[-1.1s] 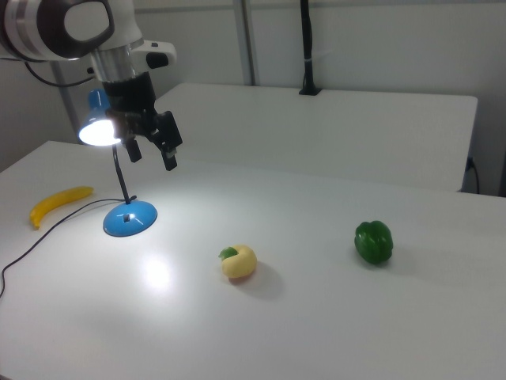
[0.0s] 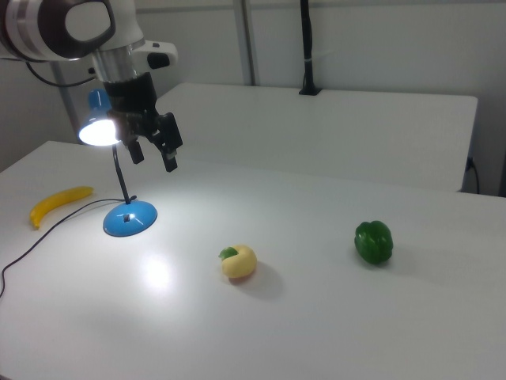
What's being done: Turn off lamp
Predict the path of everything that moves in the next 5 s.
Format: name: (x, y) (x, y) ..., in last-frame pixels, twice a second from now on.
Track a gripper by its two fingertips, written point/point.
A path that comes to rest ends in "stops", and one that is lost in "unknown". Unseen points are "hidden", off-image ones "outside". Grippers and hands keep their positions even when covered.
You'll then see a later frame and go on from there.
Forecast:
robot gripper: (139, 161)/(172, 169) (145, 168)/(164, 172) (150, 175)/(156, 175) (142, 184)/(146, 184) (133, 194)/(136, 194) (131, 206)/(134, 207) (129, 211)/(132, 212) (127, 216)/(130, 216) (125, 222)/(129, 222) (124, 230)/(127, 230) (122, 239)/(125, 239)

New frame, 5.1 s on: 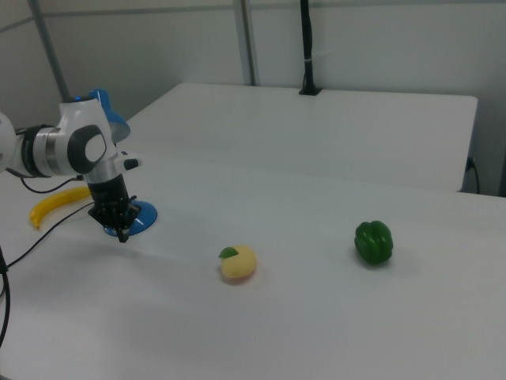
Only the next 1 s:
robot gripper: (122, 241)/(125, 241) (138, 214)/(141, 214) (151, 192)/(155, 192)

